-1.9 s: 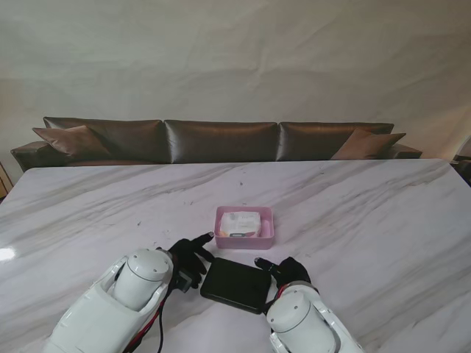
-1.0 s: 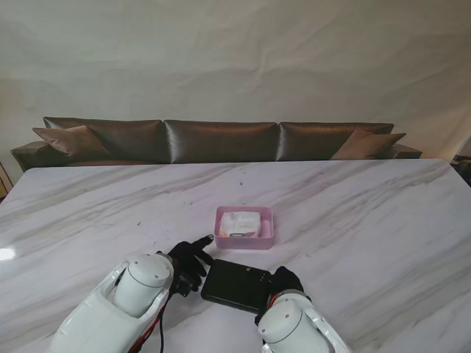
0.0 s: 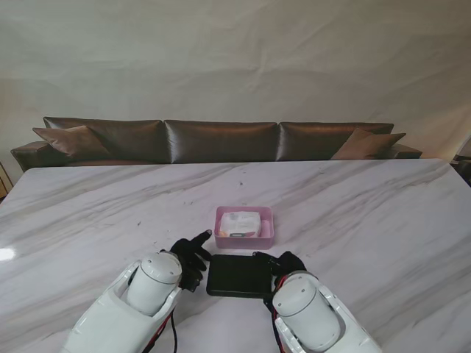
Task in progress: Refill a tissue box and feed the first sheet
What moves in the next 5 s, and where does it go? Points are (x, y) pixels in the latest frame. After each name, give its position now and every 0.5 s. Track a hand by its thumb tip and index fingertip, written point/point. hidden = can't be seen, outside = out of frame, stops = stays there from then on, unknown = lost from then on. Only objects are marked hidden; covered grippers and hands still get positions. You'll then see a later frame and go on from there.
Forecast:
left robot hand: (210, 232)/(212, 260) (207, 233)/(209, 259) (206, 234)/(208, 258) (208, 236)/(211, 260) (209, 236)/(212, 261) (210, 235)/(212, 261) (210, 235)/(210, 261) (209, 235)/(208, 262) (208, 232)/(206, 259) (208, 226)/(206, 254) (209, 221)/(207, 248)
right robot hand: (254, 254)/(271, 270) (260, 248)/(275, 267) (261, 245)/(274, 265) (258, 246)/(270, 267) (257, 247)/(270, 268) (256, 248)/(269, 268) (254, 248)/(267, 268) (252, 247)/(266, 268) (249, 246)/(264, 266) (249, 242)/(265, 263) (249, 239)/(265, 260)

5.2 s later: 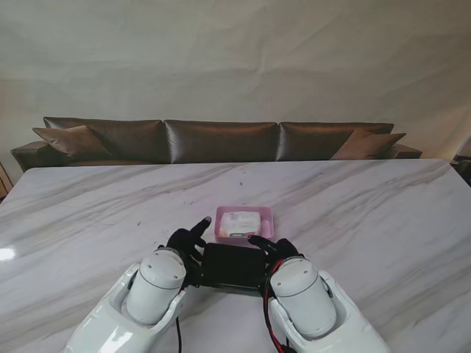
black rectangular lid: (233, 267) (236, 259) (238, 252) (240, 243) (240, 235) (240, 228) (242, 222) stops
left robot hand: (209, 219)/(207, 246) (213, 208)/(210, 235) (214, 202)/(212, 229) (217, 194)/(214, 220) (220, 187)/(216, 214) (221, 181)/(216, 208) (224, 176)/(219, 203) stops
right robot hand: (249, 238)/(266, 259) (252, 232)/(268, 252) (253, 224)/(269, 244) (253, 216)/(271, 237) (254, 208)/(271, 228) (254, 200)/(271, 220) (255, 193)/(272, 214) (255, 190)/(273, 210) stops

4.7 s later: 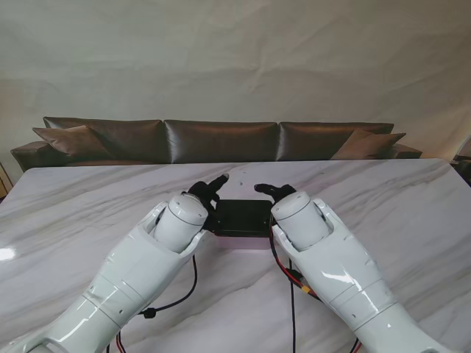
left robot hand: (227, 176)/(220, 201) (227, 176)/(219, 201) (226, 178)/(219, 202) (226, 177)/(219, 202) (227, 177)/(219, 202) (227, 179)/(219, 203) (224, 180)/(218, 204) (222, 181)/(216, 204) (217, 182)/(210, 204) (210, 190)/(205, 210) (216, 205)/(208, 224)
right robot hand: (255, 188)/(273, 207) (255, 188)/(272, 207) (255, 188)/(272, 207) (255, 187)/(272, 207) (255, 186)/(272, 206) (255, 187)/(272, 207) (255, 188)/(272, 208) (256, 190)/(272, 210) (261, 193)/(276, 212) (270, 208)/(281, 225) (269, 216)/(282, 231)

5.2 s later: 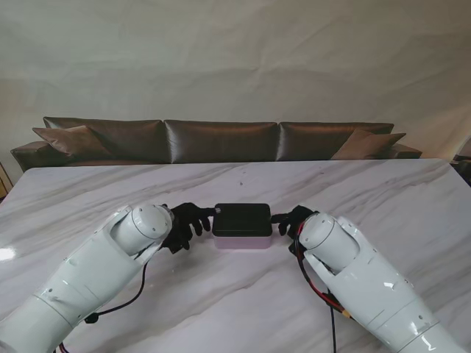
left robot hand: (219, 210)/(209, 229) (219, 217)/(207, 233) (220, 223)/(208, 232) (221, 227)/(209, 229) (221, 228)/(210, 227) (221, 229)/(210, 227) (221, 224)/(207, 229) (216, 224)/(202, 231) (212, 229)/(200, 226) (215, 240)/(204, 228) (218, 246)/(207, 231)
right robot hand: (269, 219)/(282, 234) (265, 222)/(278, 235) (264, 225)/(275, 234) (263, 226)/(273, 232) (263, 229)/(273, 231) (258, 233)/(271, 229) (257, 230)/(273, 232) (261, 231)/(277, 240) (267, 238)/(282, 233) (265, 245)/(279, 235) (261, 247)/(275, 235)

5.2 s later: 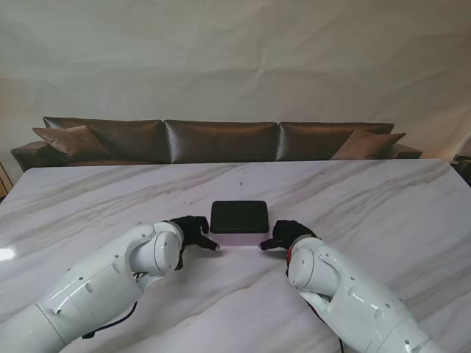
black rectangular lid: (239, 217) (240, 217) (240, 215) (240, 216) (239, 218) (237, 217) (237, 216) (237, 216) (238, 216) (239, 223) (238, 236)
left robot hand: (219, 248)/(208, 232) (221, 245)/(211, 229) (223, 238)/(214, 224) (224, 229)/(212, 219) (224, 224)/(210, 220) (220, 214)/(206, 224) (211, 221)/(198, 221) (208, 233)/(195, 222) (217, 239)/(205, 226) (224, 234)/(212, 224) (223, 227)/(208, 224)
right robot hand: (260, 246)/(274, 234) (256, 247)/(269, 233) (253, 244)/(268, 231) (252, 240)/(268, 229) (251, 235)/(267, 228) (254, 225)/(269, 231) (261, 229)/(275, 229) (265, 237)/(279, 229) (261, 240)/(274, 231) (254, 237)/(269, 228) (254, 234)/(268, 231)

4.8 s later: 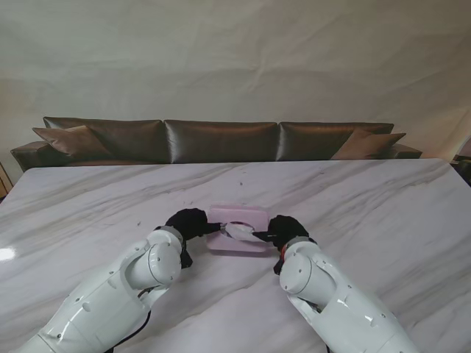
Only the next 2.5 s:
left robot hand: (224, 227)/(210, 221) (222, 227)/(205, 229) (216, 223)/(204, 218) (215, 215)/(205, 197) (212, 223)/(205, 195) (210, 238)/(203, 209)
right robot hand: (253, 234)/(268, 228) (256, 234)/(267, 235) (258, 233)/(270, 229) (265, 232)/(277, 219) (274, 238)/(282, 213) (278, 250)/(286, 222)

